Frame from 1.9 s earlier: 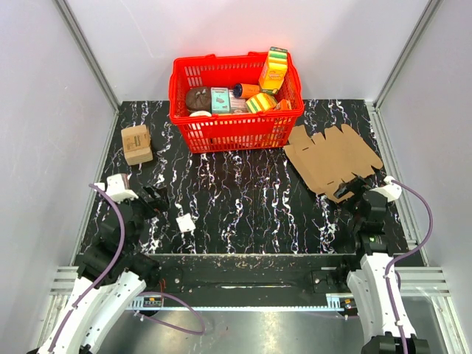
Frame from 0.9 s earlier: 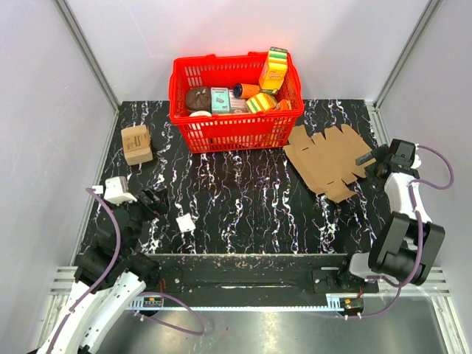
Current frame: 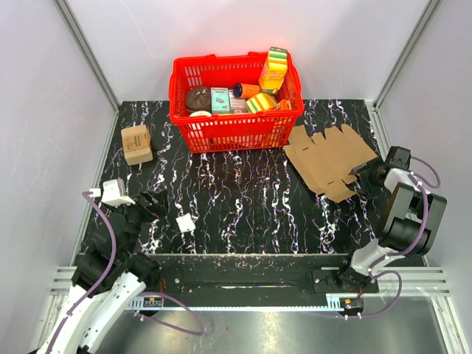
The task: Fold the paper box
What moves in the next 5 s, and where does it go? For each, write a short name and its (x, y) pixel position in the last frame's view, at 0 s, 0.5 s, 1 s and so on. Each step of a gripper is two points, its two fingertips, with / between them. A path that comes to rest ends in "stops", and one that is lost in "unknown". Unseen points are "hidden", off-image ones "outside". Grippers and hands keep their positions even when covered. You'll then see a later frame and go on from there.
flat brown cardboard box blank: (332, 160) (332, 160) (332, 160) (331, 161) (340, 157) (345, 156) (329, 166) (303, 181) (276, 206) (265, 222) (274, 224)
robot's right gripper: (351, 175)/(358, 190) (350, 175)/(356, 187) (350, 171)/(353, 180) (350, 175)/(351, 177) (363, 169)/(363, 169) (375, 159)/(375, 159) (359, 154)/(359, 154) (317, 164)/(317, 164) (290, 191)/(290, 191) (267, 214)/(267, 214) (281, 179)/(295, 169)

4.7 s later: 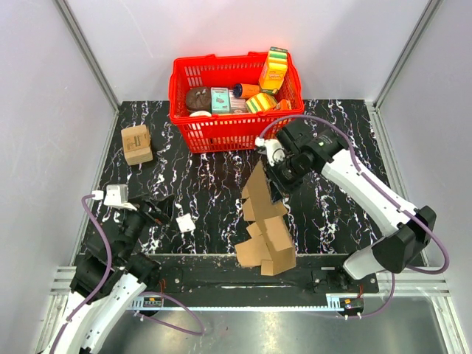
flat brown cardboard box blank: (267, 223) (280, 225) (288, 227) (288, 227) (288, 227) (288, 227) (288, 227) (284, 220) (264, 208) (254, 205) (253, 205)
robot's left gripper: (149, 193)/(173, 193) (149, 193)/(173, 193) (159, 191)/(182, 194) (214, 201)/(230, 201) (238, 215)/(254, 210) (240, 212)/(254, 205) (248, 207)/(251, 205) (249, 203)/(249, 203) (229, 187)/(229, 187) (217, 194)/(217, 194) (216, 194)/(216, 194)
robot's right gripper: (273, 202)/(275, 200) (300, 162)/(321, 155) (292, 181)/(314, 185) (290, 185)/(311, 192) (289, 182)/(310, 189) (288, 182)/(309, 188) (289, 182)/(309, 188) (289, 183)/(310, 188) (290, 191)/(309, 200) (289, 210)/(304, 224) (281, 224)/(294, 239)

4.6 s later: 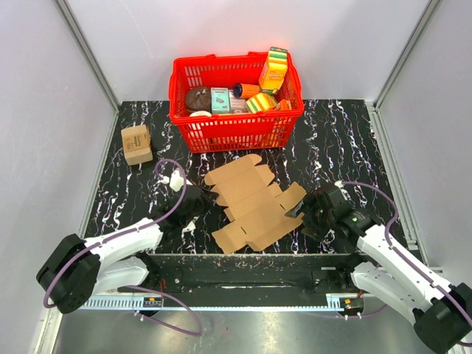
flat brown cardboard box blank: (253, 205) (253, 205) (253, 205) (252, 205) (259, 202) (259, 205) (253, 217) (252, 224) stops
robot's left gripper: (216, 194)/(216, 194) (216, 194)/(216, 194) (216, 194)/(216, 194) (215, 197)/(215, 197) (210, 200)/(219, 192) (204, 182)/(218, 174) (203, 163)/(223, 166) (220, 144)/(236, 159) (229, 137)/(237, 160) (239, 151)/(244, 176) (245, 161)/(248, 177)
robot's right gripper: (287, 215)/(301, 229) (280, 223)/(291, 238) (278, 225)/(285, 235) (281, 227)/(282, 228) (286, 222)/(286, 222) (295, 202)/(295, 202) (285, 208)/(285, 208) (281, 207)/(281, 207) stops

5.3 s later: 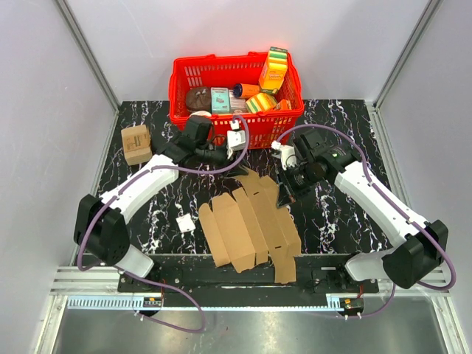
flat brown cardboard box blank: (251, 225) (255, 221) (270, 185) (255, 171) (293, 205) (273, 238) (245, 225) (234, 221) stops
robot's left gripper: (248, 166)/(249, 173) (249, 170)/(249, 170) (241, 146)/(241, 146) (237, 154)/(237, 154) (266, 183)/(266, 183) (234, 205)/(234, 205) (219, 182)/(219, 182) (219, 173)/(219, 173) stops
robot's right gripper: (278, 206)/(278, 206) (276, 203)/(283, 199) (301, 165)/(322, 160) (309, 157)/(330, 155) (325, 152)/(347, 151) (331, 151)/(354, 151) (279, 176)/(297, 168) (262, 189)/(277, 178) (252, 190)/(264, 178) (253, 195)/(262, 187) (252, 198)/(255, 196)

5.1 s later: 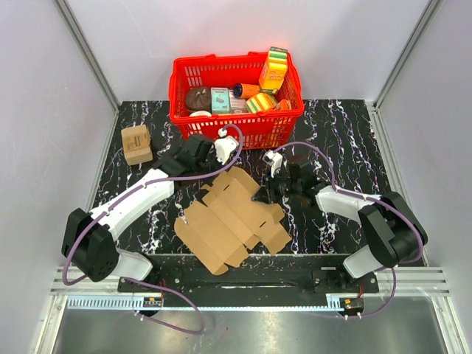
flat brown cardboard box blank: (231, 221) (230, 221) (229, 221) (245, 211) (256, 214) stops
robot's left gripper: (217, 174)/(217, 174) (217, 174)/(217, 174) (217, 174)/(217, 174) (208, 160)/(216, 165) (205, 144)/(216, 149) (226, 149)/(232, 152) (240, 158)/(246, 162) (249, 162)/(254, 167) (248, 161)/(255, 168) (249, 166)/(252, 170) (255, 169)/(255, 169)
robot's right gripper: (253, 198)/(254, 196) (253, 194)/(255, 193) (255, 193)/(255, 193) (268, 186)/(268, 186) (276, 189)/(276, 189) stops

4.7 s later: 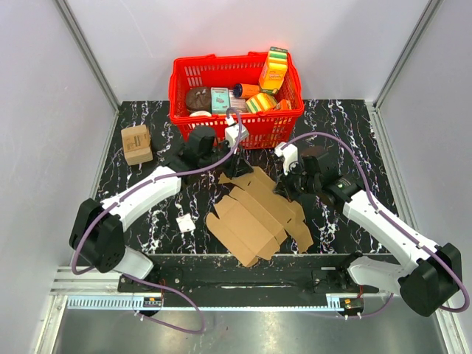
robot's left gripper: (252, 168)/(253, 170) (257, 170)/(257, 170) (258, 166)/(259, 166) (254, 166)/(260, 169) (245, 167)/(258, 173) (216, 174)/(231, 182) (228, 187)/(242, 199) (230, 188)/(243, 199) (236, 193)/(241, 199) (239, 196)/(240, 197) (244, 196)/(244, 196)
robot's right gripper: (274, 190)/(274, 190) (274, 191)/(274, 191) (269, 184)/(269, 184) (268, 184)/(268, 184) (268, 182)/(268, 182) (273, 186)/(273, 186) (276, 185)/(276, 185) (276, 187)/(276, 187) (276, 187)/(276, 187) (275, 187)/(275, 187) (272, 183)/(272, 183)

